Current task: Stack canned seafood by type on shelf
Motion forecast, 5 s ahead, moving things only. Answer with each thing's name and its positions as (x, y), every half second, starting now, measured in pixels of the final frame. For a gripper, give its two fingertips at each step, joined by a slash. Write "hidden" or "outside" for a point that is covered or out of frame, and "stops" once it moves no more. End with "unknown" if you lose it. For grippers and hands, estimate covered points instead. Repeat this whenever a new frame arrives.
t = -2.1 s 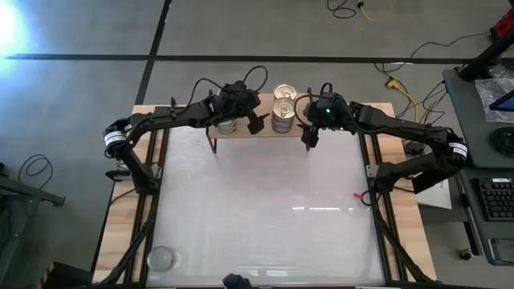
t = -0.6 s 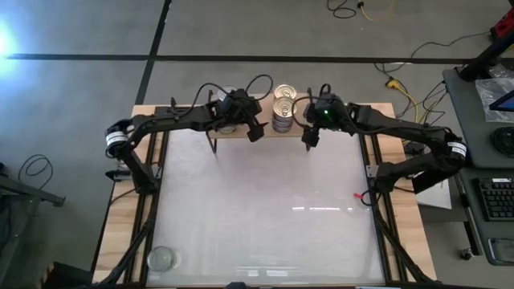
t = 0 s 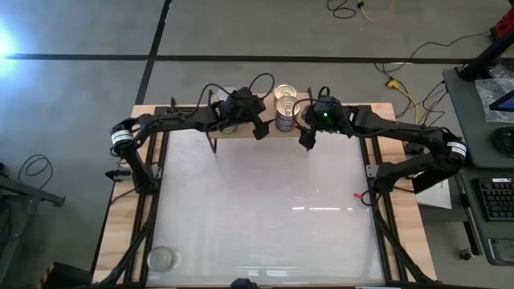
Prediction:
silver can: (161, 258) (161, 258) (161, 258) (161, 258) (161, 258) hidden hidden (163, 258) (190, 237) (219, 218) (239, 207)
robot's left gripper: (264, 100)/(273, 119) (261, 99)/(271, 118) (269, 126)/(272, 150) (243, 167)/(244, 190) (220, 204)/(221, 229) (182, 252)/(180, 280) (157, 245)/(164, 268) (145, 238)/(155, 259) (165, 229)/(172, 250) (221, 200)/(226, 221) (220, 193)/(226, 215)
robot's right gripper: (296, 126)/(301, 114) (294, 128)/(299, 116) (291, 130)/(296, 118) (301, 139)/(305, 128) (288, 207)/(287, 195) (263, 267)/(263, 253) outside outside outside/(266, 283) (273, 251)/(276, 238) (273, 220)/(274, 209)

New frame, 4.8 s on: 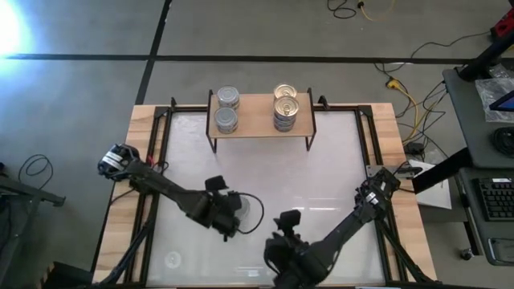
robot's left gripper: (228, 189)/(234, 210) (212, 200)/(221, 219) (218, 198)/(230, 216) (224, 211)/(237, 228) (217, 199)/(231, 215) (202, 193)/(217, 207) (214, 210)/(223, 228) (210, 203)/(217, 222) (213, 210)/(216, 224) (219, 205)/(222, 225) (227, 202)/(231, 223)
robot's right gripper: (275, 232)/(276, 220) (281, 195)/(280, 185) (279, 192)/(281, 181) (264, 194)/(266, 183) (245, 194)/(248, 184) (256, 207)/(258, 196) (255, 205)/(258, 194) (259, 212)/(262, 201) (255, 214)/(257, 203) (255, 213)/(259, 197) (254, 212)/(259, 194)

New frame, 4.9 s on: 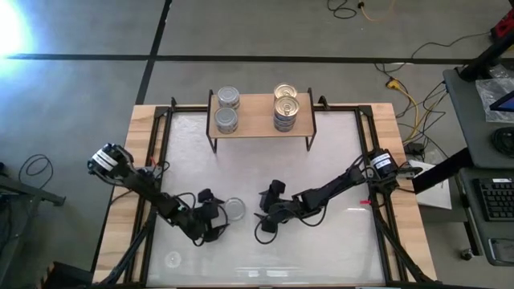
silver can: (234, 209) (242, 211) (243, 210) (242, 204) (241, 199) (236, 179) (229, 150) (222, 121) (222, 116) stops
robot's left gripper: (225, 203)/(229, 223) (239, 203)/(243, 223) (242, 200)/(247, 220) (248, 195)/(252, 215) (245, 195)/(248, 215) (233, 165)/(242, 185) (217, 125)/(234, 141) (212, 111)/(230, 123) (215, 111)/(233, 122) stops
robot's right gripper: (254, 213)/(259, 194) (252, 210)/(256, 192) (252, 209)/(256, 191) (254, 205)/(257, 188) (260, 199)/(264, 181) (252, 188)/(254, 166) (234, 158)/(240, 134) (231, 118)/(237, 102) (223, 113)/(224, 108) (220, 114)/(220, 112) (220, 120)/(221, 116)

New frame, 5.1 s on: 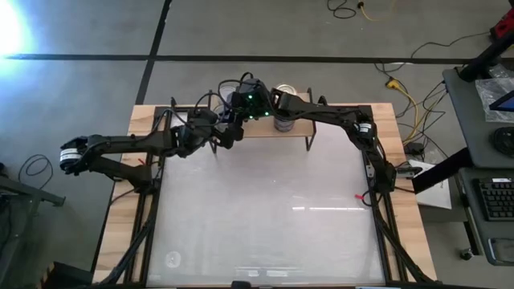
robot's right gripper: (221, 120)/(221, 117) (222, 116)/(222, 115) stops

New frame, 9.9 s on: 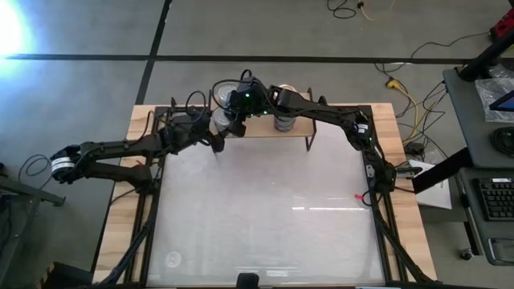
robot's left gripper: (219, 112)/(232, 127) (219, 112)/(232, 127) (218, 115)/(231, 131) (213, 115)/(223, 134) (211, 134)/(216, 156) (215, 151)/(215, 173) (220, 166)/(221, 188) (228, 168)/(229, 189) (221, 167)/(220, 186) (215, 167)/(214, 181) (210, 164)/(211, 172)
robot's right gripper: (229, 113)/(229, 111) (230, 113)/(230, 111) (230, 113)/(231, 112) (233, 114)/(234, 113) (227, 110)/(228, 109) (226, 115)/(226, 113) (262, 156)/(262, 154) (308, 155)/(308, 153) (327, 162)/(327, 160) (321, 166)/(321, 165) (321, 167)/(321, 165)

